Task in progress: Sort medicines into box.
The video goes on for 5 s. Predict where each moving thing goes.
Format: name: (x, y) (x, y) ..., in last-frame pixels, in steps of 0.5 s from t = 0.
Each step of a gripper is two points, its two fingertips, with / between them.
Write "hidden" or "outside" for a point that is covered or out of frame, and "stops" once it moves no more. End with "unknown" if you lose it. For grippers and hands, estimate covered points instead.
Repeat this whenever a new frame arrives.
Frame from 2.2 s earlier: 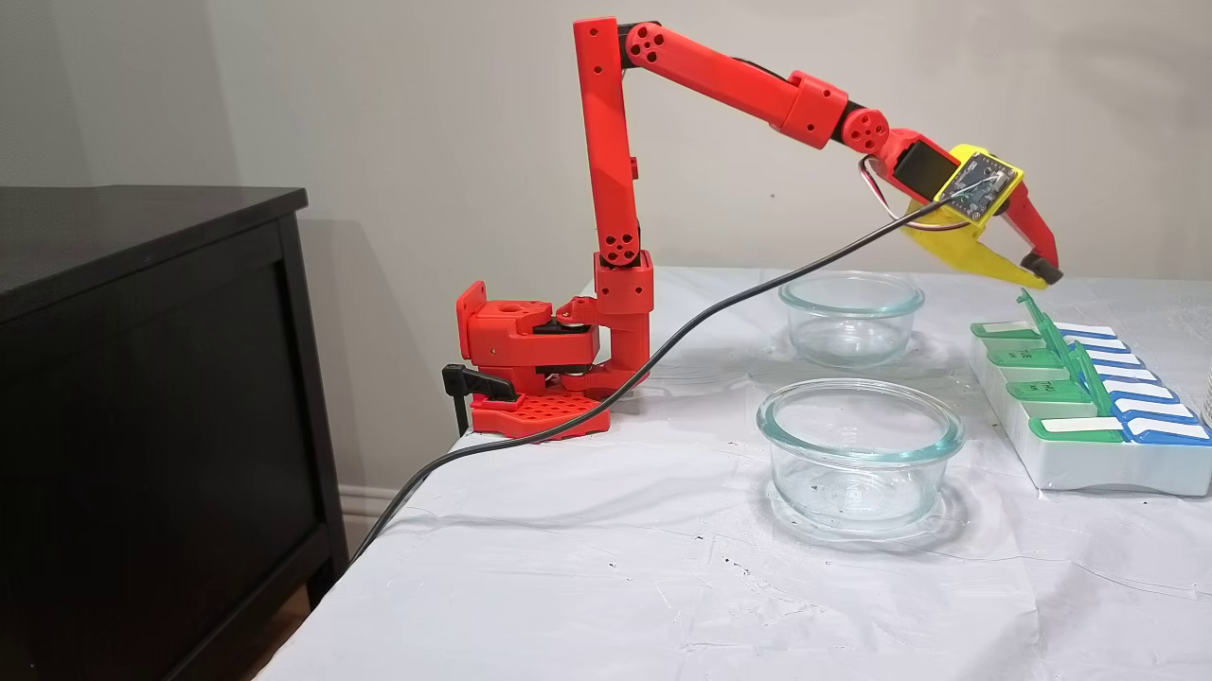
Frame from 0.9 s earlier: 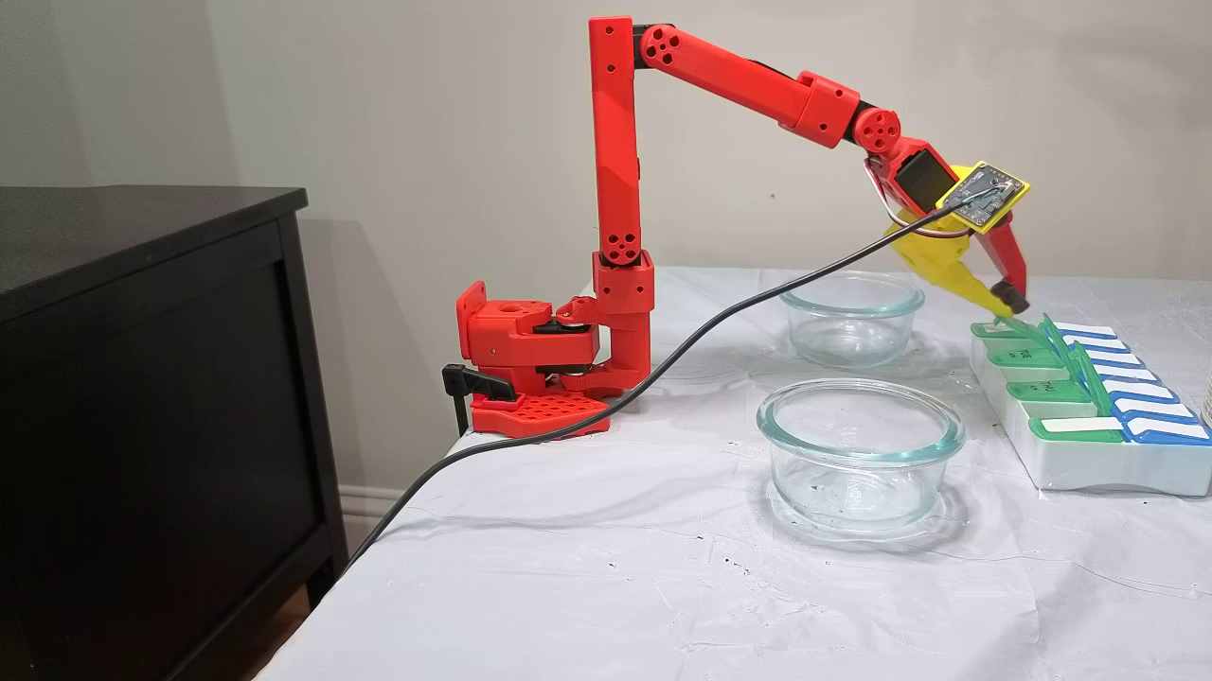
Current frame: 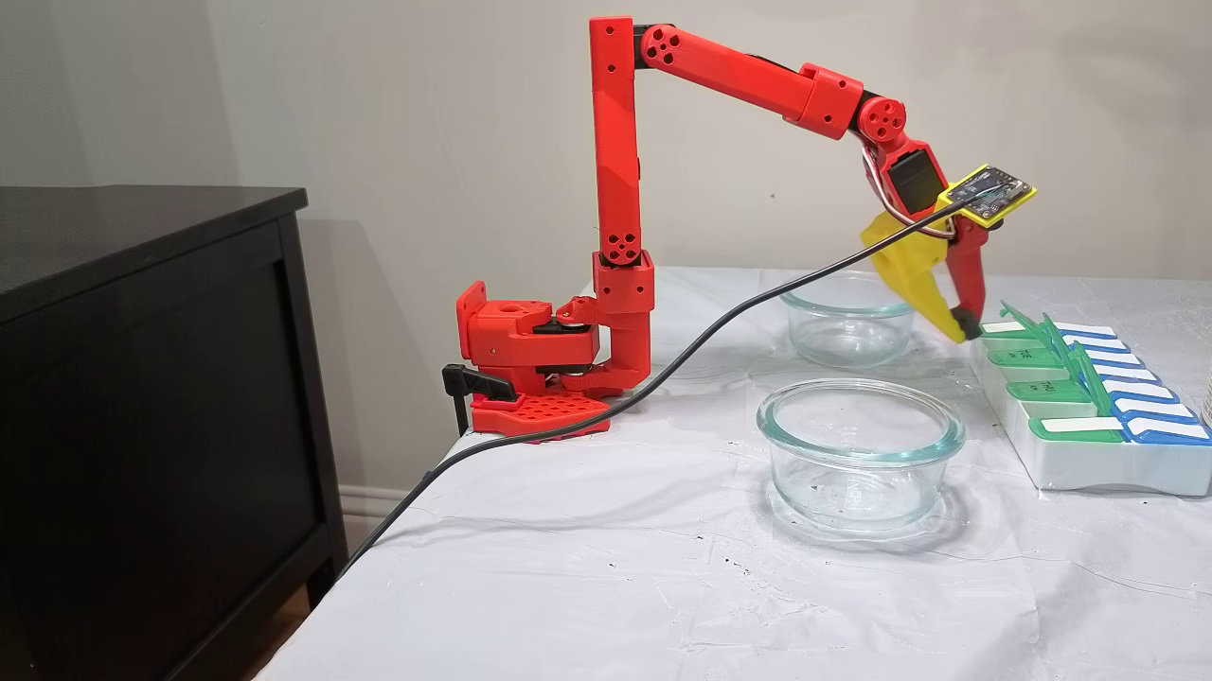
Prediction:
green pill box lid: (1057, 344) (1057, 344) (1057, 344) (1057, 344) (1057, 344) (1057, 344) (1057, 344) (1057, 344) (1056, 345) (1050, 351) (1036, 365)
red and yellow gripper: (962, 342)/(975, 337) (1013, 302)/(1025, 295) (1026, 302)/(1038, 295) (1014, 329)/(1027, 323) (1012, 339)/(1024, 333) (994, 340)/(1006, 331) (1031, 318)/(1043, 309) (1073, 297)/(1084, 289) (1073, 308)/(1085, 299) (1060, 328)/(1071, 321) (1036, 352)/(1049, 344)

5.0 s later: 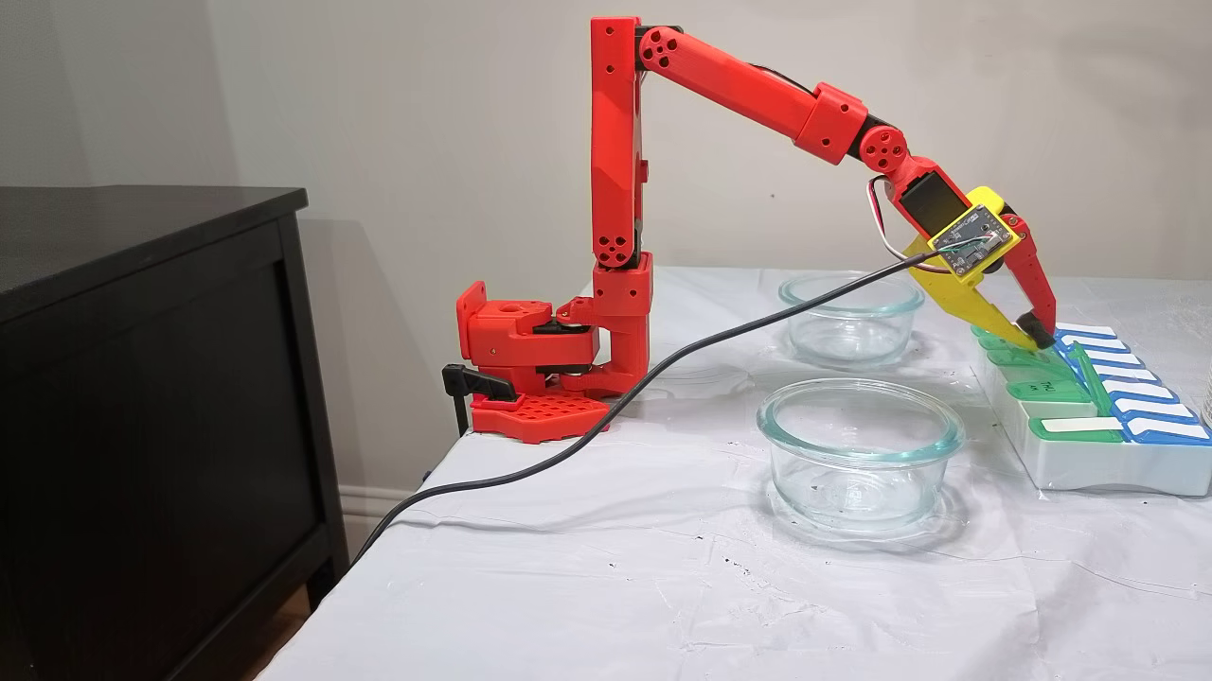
green pill box lid: (1093, 380) (1093, 380) (1093, 380) (1093, 380) (1093, 380) (1093, 380) (1090, 382) (1082, 386) (1075, 390) (1069, 396) (1064, 403)
red and yellow gripper: (1036, 352)/(1049, 344) (1034, 364)/(1048, 356) (1039, 366)/(1052, 358) (1051, 369)/(1062, 361) (1038, 370)/(1050, 362) (1026, 370)/(1039, 363) (1027, 374)/(1041, 366) (1049, 381)/(1062, 373) (1071, 389)/(1084, 379) (1078, 398)/(1091, 389) (1074, 408)/(1089, 400)

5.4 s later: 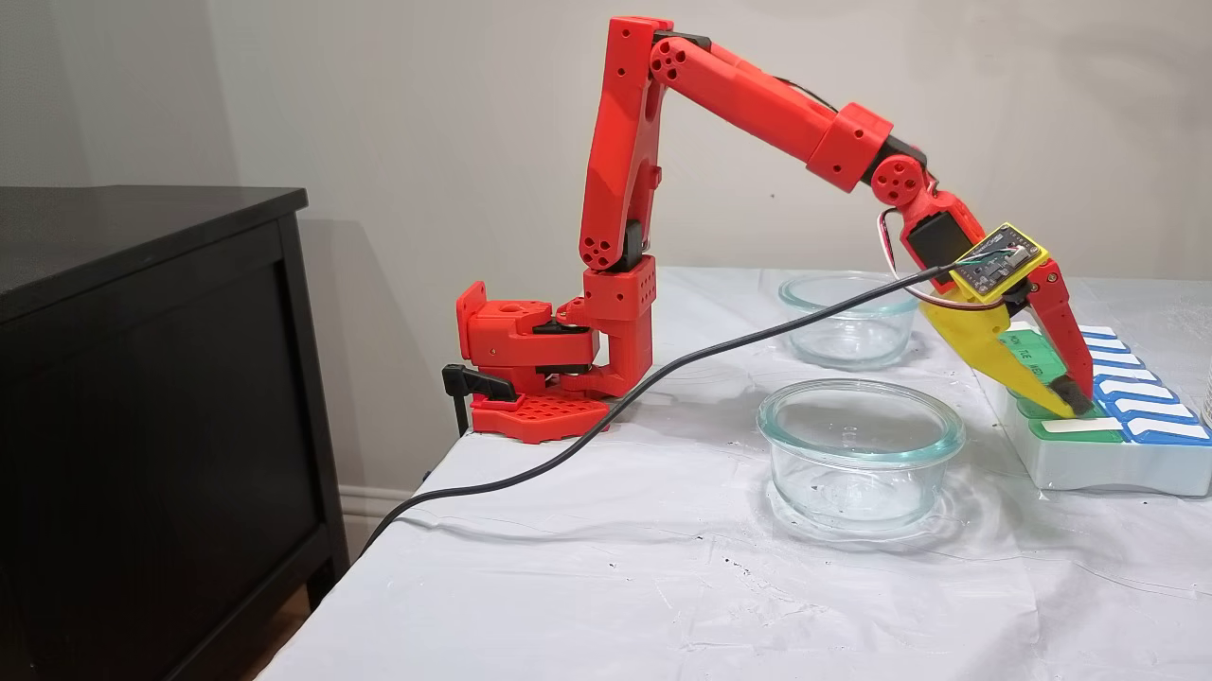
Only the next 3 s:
red and yellow gripper: (1072, 416)/(1087, 409) (982, 350)/(997, 341) (899, 304)/(912, 295) (838, 340)/(852, 332) (777, 376)/(792, 369) (740, 397)/(756, 392) (740, 397)/(756, 392)

